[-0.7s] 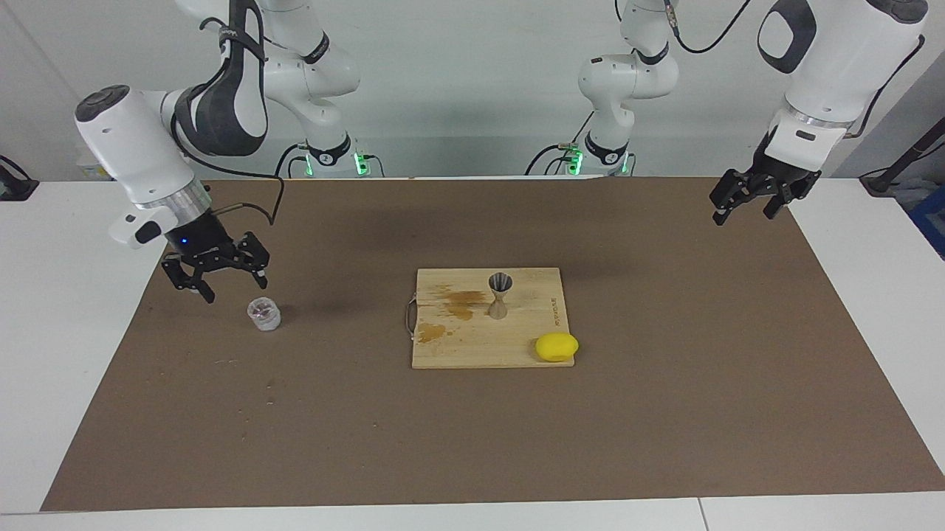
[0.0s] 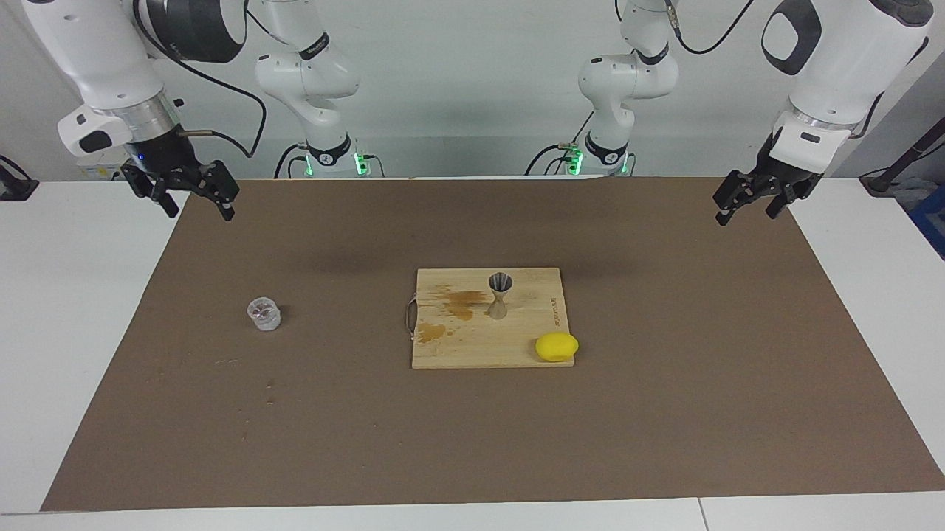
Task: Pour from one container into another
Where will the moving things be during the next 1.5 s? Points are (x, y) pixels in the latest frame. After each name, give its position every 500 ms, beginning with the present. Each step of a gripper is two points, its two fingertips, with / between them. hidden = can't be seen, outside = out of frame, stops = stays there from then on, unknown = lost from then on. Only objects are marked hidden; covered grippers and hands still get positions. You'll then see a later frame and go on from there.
robot's right gripper: (177, 215)/(229, 218) (171, 167)/(225, 171) (177, 166)/(231, 169) (178, 171)/(233, 174)

